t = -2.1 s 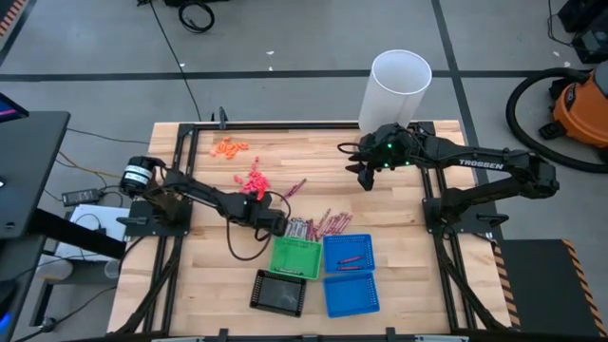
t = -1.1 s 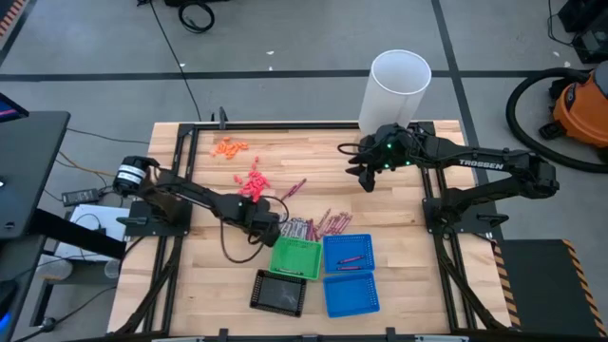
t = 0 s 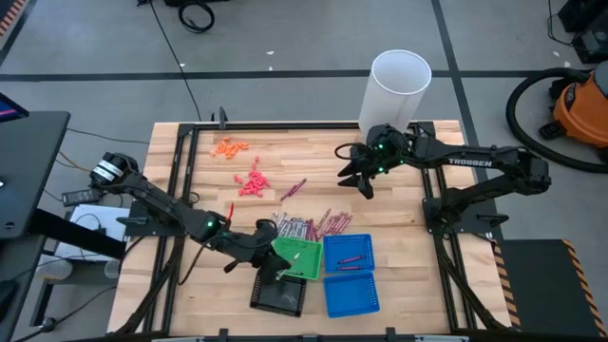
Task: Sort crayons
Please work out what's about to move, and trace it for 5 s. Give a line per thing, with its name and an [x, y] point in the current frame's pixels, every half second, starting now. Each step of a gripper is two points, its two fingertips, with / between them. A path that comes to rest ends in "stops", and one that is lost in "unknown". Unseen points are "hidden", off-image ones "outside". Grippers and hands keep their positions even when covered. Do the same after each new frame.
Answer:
silver crayon: [289, 265] [282, 268] hidden hidden [276, 299] stops
robot's left gripper: [290, 264]/[290, 265] [281, 268]/[282, 268] [274, 275]/[274, 275] [277, 276]/[276, 281] [286, 280]/[285, 285] [291, 258]/[290, 263] [298, 231]/[297, 236] [298, 195]/[299, 200] [302, 185]/[304, 189] [298, 173]/[301, 177] [298, 172]/[303, 178]

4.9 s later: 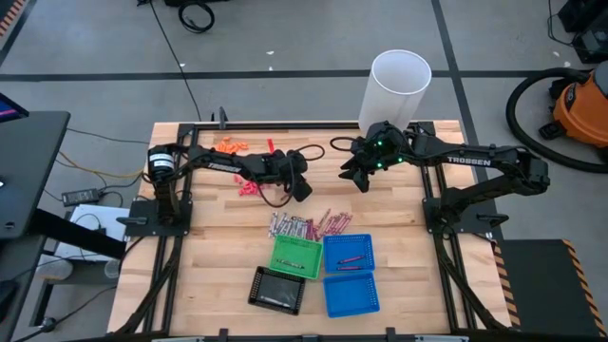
magenta crayon: hidden hidden hidden hidden hidden hidden hidden hidden [322, 211] [338, 230] [347, 245]
robot's left gripper: [298, 172]/[303, 178] [298, 172]/[303, 178] [300, 171]/[304, 177] [300, 175]/[304, 181] [302, 178]/[306, 183] [306, 186]/[306, 186] [312, 182]/[312, 182] [313, 205]/[313, 206] [314, 209]/[314, 210] [338, 229]/[338, 229] [366, 245]/[366, 246]

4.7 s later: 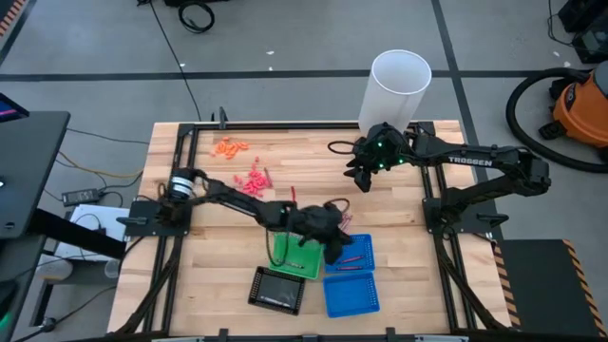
robot's left gripper: [353, 240]/[353, 240] [364, 243]/[366, 248] [348, 230]/[351, 237] [324, 204]/[325, 212] [307, 179]/[308, 185] [280, 174]/[281, 180] [264, 169]/[270, 172] [263, 168]/[270, 168] [261, 167]/[269, 167] [263, 174]/[270, 173] [267, 175]/[268, 175]
robot's right gripper: [344, 174]/[346, 167] [346, 175]/[348, 167] [346, 172]/[348, 164] [346, 169]/[349, 161] [347, 163]/[351, 156] [347, 162]/[352, 155] [346, 163]/[351, 156] [345, 168]/[349, 160] stops

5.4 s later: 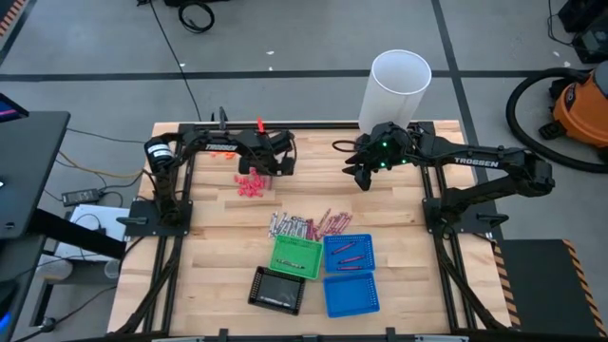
magenta crayon: [270, 180] [288, 179] hidden hidden [346, 235] [348, 241] [351, 251] stops
robot's left gripper: [271, 173]/[271, 173] [292, 173]/[292, 173] [308, 208]/[308, 209] [324, 228]/[324, 228] [346, 234]/[346, 235] [346, 236]/[346, 241] [316, 221]/[318, 228] [272, 219]/[278, 223] [277, 214]/[283, 218] [309, 206]/[315, 211] [324, 210]/[329, 216]
robot's right gripper: [342, 171]/[345, 163] [344, 172]/[346, 164] [343, 175]/[346, 167] [343, 176]/[345, 168] [344, 175]/[346, 167] [344, 176]/[346, 168] [343, 175]/[346, 167] [341, 173]/[344, 165] [341, 172]/[343, 165] [350, 178]/[352, 170] [354, 179]/[357, 172]

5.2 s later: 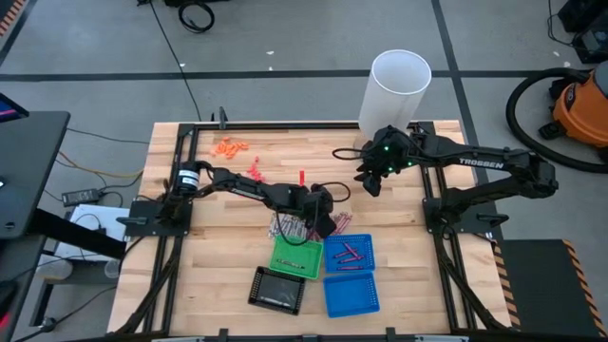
light pink crayon: hidden hidden hidden hidden hidden [343, 266] [346, 291] [344, 299] stops
silver crayon: [273, 223] [271, 223] [269, 223] [257, 221] [252, 221] [248, 220] [249, 220] [250, 219] [250, 219] hidden hidden
robot's left gripper: [322, 210]/[327, 216] [321, 213]/[325, 219] [322, 215]/[322, 216] [329, 215]/[329, 216] [333, 249]/[333, 250] [344, 266]/[344, 266] [345, 295]/[345, 296] [348, 294]/[347, 298] [341, 272]/[340, 278] [310, 241]/[310, 244] [275, 224]/[277, 225]
robot's right gripper: [354, 179]/[357, 171] [354, 179]/[357, 171] [354, 179]/[356, 171] [353, 178]/[356, 170] [355, 172]/[359, 164] [356, 170]/[361, 163] [353, 167]/[359, 160] [353, 166]/[358, 160] [353, 176]/[358, 170] [352, 183]/[355, 175] [349, 180]/[351, 173]

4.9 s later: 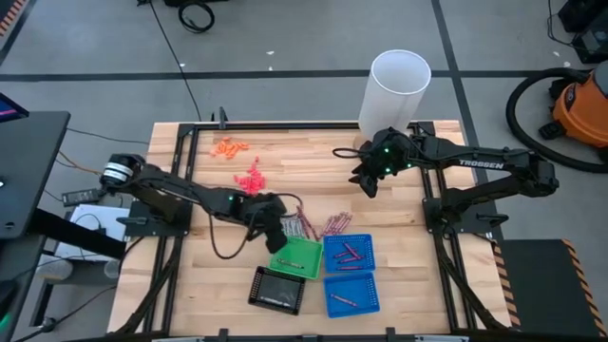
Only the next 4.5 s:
robot's left gripper: [283, 226]/[284, 228] [251, 215]/[254, 217] [243, 211]/[253, 214] [242, 214]/[252, 217] [244, 216]/[254, 219] [245, 219]/[246, 219] [247, 218]/[247, 218] [247, 212]/[248, 212] [273, 203]/[273, 203] [298, 214]/[299, 215]
robot's right gripper: [349, 181]/[352, 173] [348, 181]/[351, 174] [347, 180]/[350, 172] [346, 179]/[349, 172] [345, 178]/[348, 171] [345, 177]/[348, 170] [343, 175]/[346, 169] [341, 176]/[345, 170] [340, 170]/[343, 164] [340, 172]/[343, 165]

